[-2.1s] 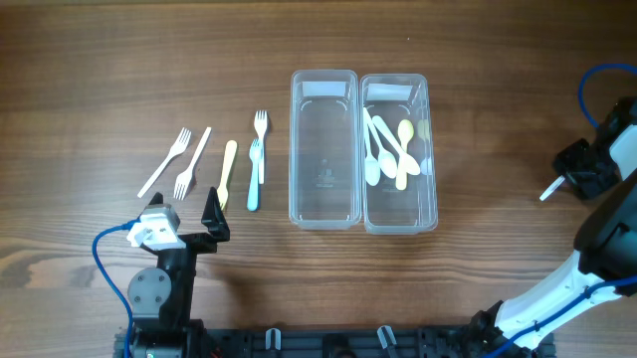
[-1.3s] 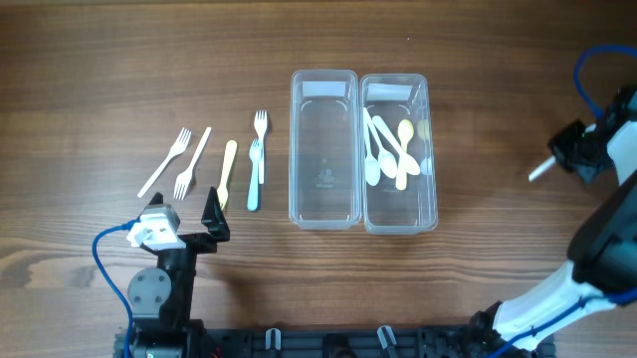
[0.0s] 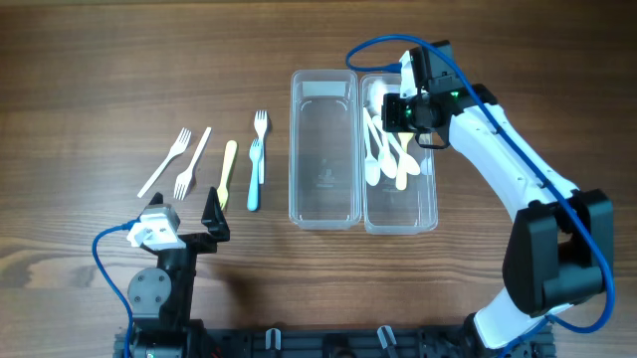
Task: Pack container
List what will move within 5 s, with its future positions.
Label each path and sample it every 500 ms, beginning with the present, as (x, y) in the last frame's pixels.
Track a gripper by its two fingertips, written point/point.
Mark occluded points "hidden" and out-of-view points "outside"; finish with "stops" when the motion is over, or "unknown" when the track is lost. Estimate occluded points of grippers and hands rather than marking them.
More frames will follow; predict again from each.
robot's left gripper: (161, 195)/(212, 190) (162, 195)/(212, 190) (161, 195)/(212, 190) (161, 195)/(212, 190) (158, 186)/(209, 183) (148, 139)/(202, 126) (193, 145)/(227, 136) (223, 155)/(239, 153) (217, 160)/(235, 158) (216, 163)/(234, 161) (220, 166)/(228, 166)
robot's right gripper: (385, 115)/(390, 116) (384, 99)/(428, 101) (498, 60)/(555, 75) stops

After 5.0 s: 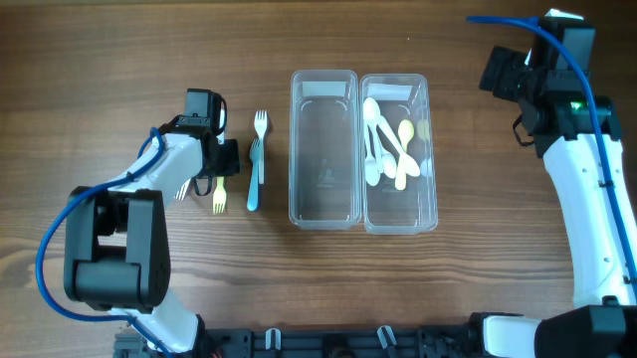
yellow plastic fork: (220, 177) (224, 176) (239, 144) (283, 123) (318, 142) (303, 164) stops
robot's left gripper: (220, 166)/(228, 166) (225, 166)/(226, 166) (224, 119)/(226, 119) (299, 110)/(301, 110) (318, 123)/(331, 123) (267, 116)/(313, 109) (204, 151)/(225, 143) (234, 164)/(253, 161) (243, 175)/(260, 173) (244, 179)/(260, 177) (247, 179)/(263, 178)

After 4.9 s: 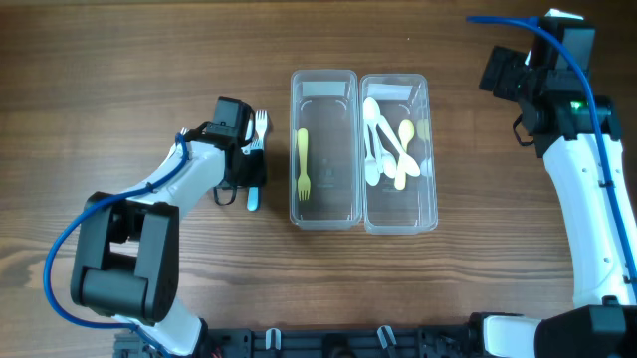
blue plastic fork: (254, 175) (254, 175) (256, 176) (254, 177) (251, 181) (247, 183) (243, 180) (242, 179) (242, 179) (239, 180) (233, 183)
robot's left gripper: (246, 179)/(261, 177) (252, 179)/(268, 180) (253, 182)/(257, 182) (247, 187)/(248, 187) (235, 190)/(253, 191) (242, 199)/(244, 199) (237, 192)/(250, 192) (224, 183)/(246, 182) (225, 181)/(247, 183) (238, 178)/(240, 178) (227, 187)/(228, 187)

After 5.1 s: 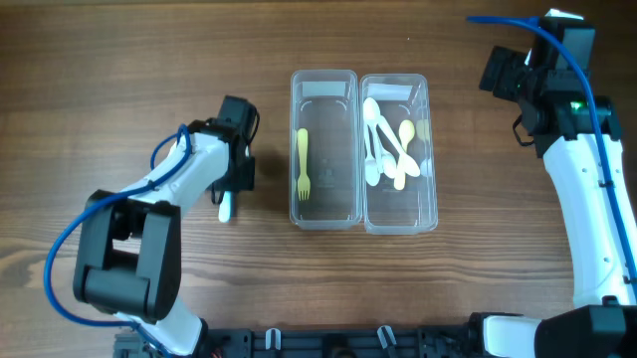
blue plastic fork: (232, 184) (279, 165) (326, 146) (336, 155) stops
white plastic fork: hidden hidden hidden hidden (247, 153) (247, 153) (246, 154) (255, 134) (272, 95) (323, 143) (315, 160)
robot's left gripper: (227, 182)/(228, 182) (262, 120)/(264, 119) (331, 138)/(332, 138) (322, 135)/(341, 136) (228, 114)/(253, 108) (226, 131)/(263, 121) (242, 149)/(249, 147) (244, 149)/(245, 149) (272, 89)/(272, 89) (329, 133)/(329, 133) (297, 131)/(338, 140)

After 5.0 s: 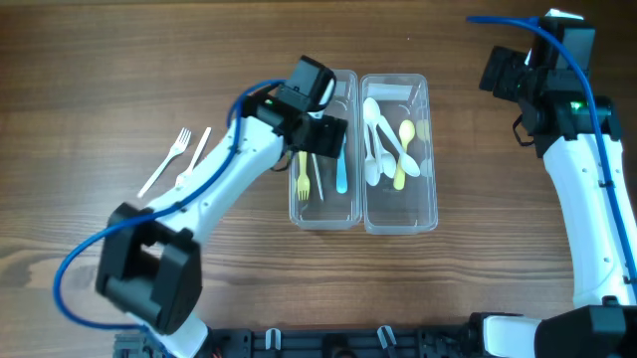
white plastic fork: (192, 165) (192, 165) (192, 165) (192, 165) (192, 165) (192, 165) (205, 143) (222, 115) (239, 87) (302, 109) (315, 135)
robot's left gripper: (290, 128)/(334, 139) (174, 126)/(219, 128) (169, 139)/(199, 143) (181, 153)/(201, 156) (186, 158)/(209, 161) (189, 157)/(211, 162) (201, 158)/(208, 160) (205, 156)/(205, 156) (246, 76)/(246, 77) (309, 106)/(309, 106) (310, 118)/(339, 119)

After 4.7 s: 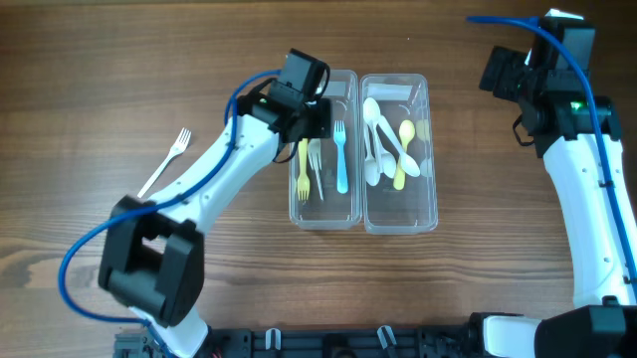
white plastic fork: (315, 130) (316, 139) (317, 145) stops
white plastic fork: (166, 161) (166, 161) (166, 161) (166, 161) (166, 161) (166, 161) (166, 161) (166, 161) (167, 160) (173, 156) (179, 151)
robot's left gripper: (319, 120)/(320, 120) (307, 117)/(343, 117) (247, 111)/(284, 110) (161, 135)/(196, 130) (159, 150)/(180, 152) (169, 167)/(186, 171) (154, 161)/(176, 165) (159, 159)/(181, 165) (161, 155)/(180, 161) (166, 158)/(180, 162) (178, 153)/(178, 153)

